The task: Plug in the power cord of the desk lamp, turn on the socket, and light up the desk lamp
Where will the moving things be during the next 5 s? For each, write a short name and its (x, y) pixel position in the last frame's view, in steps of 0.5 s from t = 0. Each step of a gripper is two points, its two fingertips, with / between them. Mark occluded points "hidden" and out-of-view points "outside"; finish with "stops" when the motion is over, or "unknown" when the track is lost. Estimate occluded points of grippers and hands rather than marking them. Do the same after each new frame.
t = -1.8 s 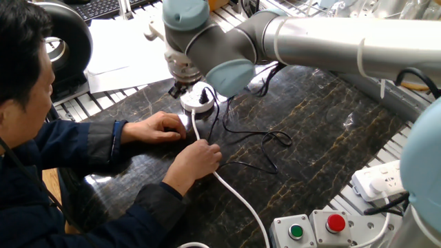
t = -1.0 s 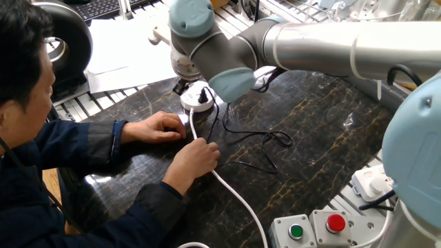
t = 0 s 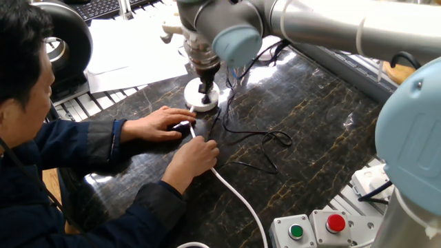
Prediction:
gripper: (211, 88)/(211, 87) (213, 83)/(213, 83) (210, 79)/(210, 79) (202, 82)/(202, 81) (198, 82)/(198, 82) (199, 89)/(199, 88) stops

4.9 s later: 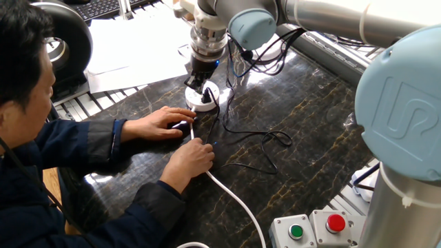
gripper: (199, 91)/(200, 91) (201, 89)/(201, 89) (206, 90)/(206, 90) (206, 87)/(207, 87) (207, 84)/(207, 84) (204, 87)/(204, 87) (201, 78)/(201, 78) (199, 86)/(199, 85) (203, 86)/(203, 86) stops

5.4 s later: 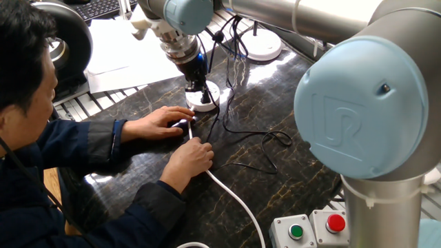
gripper: (205, 91)/(206, 91) (205, 92)/(205, 91) (202, 93)/(202, 92) (199, 76)/(199, 75) (204, 52)/(204, 52) (201, 53)/(201, 52) (189, 65)/(189, 65) (199, 51)/(199, 50) (232, 27)/(232, 27) (258, 27)/(258, 27) (262, 29)/(262, 29)

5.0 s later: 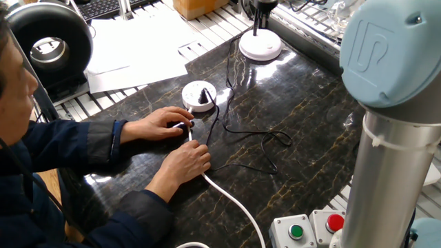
gripper: (261, 28)/(261, 28) (263, 33)/(263, 33) (269, 39)/(269, 38) (275, 43)/(276, 43) (273, 45)/(273, 45) (269, 44)/(269, 44) (268, 43)/(268, 43) (267, 44)/(267, 44) (266, 45)/(266, 44) (270, 38)/(270, 37) (262, 57)/(262, 57)

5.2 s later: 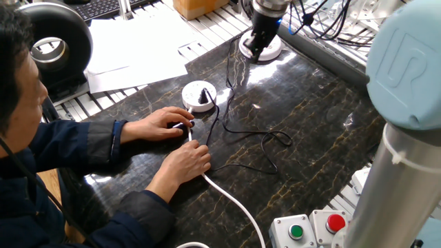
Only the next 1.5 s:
gripper: (251, 62)/(252, 62) (240, 63)/(240, 63) (236, 58)/(236, 58) (246, 54)/(246, 54)

